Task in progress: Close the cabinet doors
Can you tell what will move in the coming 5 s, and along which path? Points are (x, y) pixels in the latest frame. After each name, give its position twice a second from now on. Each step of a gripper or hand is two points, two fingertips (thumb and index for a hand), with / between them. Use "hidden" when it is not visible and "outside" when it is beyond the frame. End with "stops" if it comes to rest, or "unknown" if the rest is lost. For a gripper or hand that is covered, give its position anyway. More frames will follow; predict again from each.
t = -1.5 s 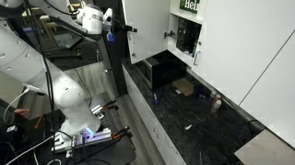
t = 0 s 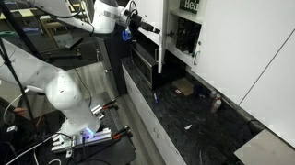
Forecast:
white cabinet door: (163, 31) (164, 32) (166, 32) (166, 32) (168, 32) (173, 31) (177, 30) (180, 30) (183, 29) (184, 29) (185, 28)
hand on the left: outside outside outside outside (2, 63)/(8, 66) (7, 59)/(14, 63) (15, 57)/(22, 62) (23, 57)/(29, 62) (28, 57)/(34, 63) (30, 58)/(36, 64) (24, 62)/(30, 68)
gripper: (160, 32)/(158, 32) (166, 37)/(164, 37) (165, 39)/(162, 38) (163, 40)/(159, 37) (167, 37)/(164, 35) (175, 37)/(172, 36) (180, 38)/(177, 38) (185, 39)/(182, 38) (189, 39)/(185, 39) (191, 40)/(188, 40) (193, 41)/(189, 41)

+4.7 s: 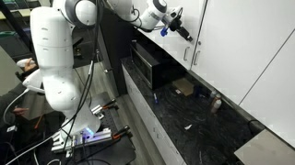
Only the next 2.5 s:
hand on the left: (31, 58)/(36, 64) (21, 63)/(27, 69) outside outside outside outside
hand on the right: (24, 113)/(28, 109) (24, 114)/(29, 109) (24, 114)/(29, 110) (26, 115)/(31, 110) (27, 115)/(32, 111) (29, 115)/(34, 111)
gripper: (192, 41)/(189, 40) (193, 42)/(189, 41) (183, 46)/(178, 45) (176, 52)/(169, 47) stops

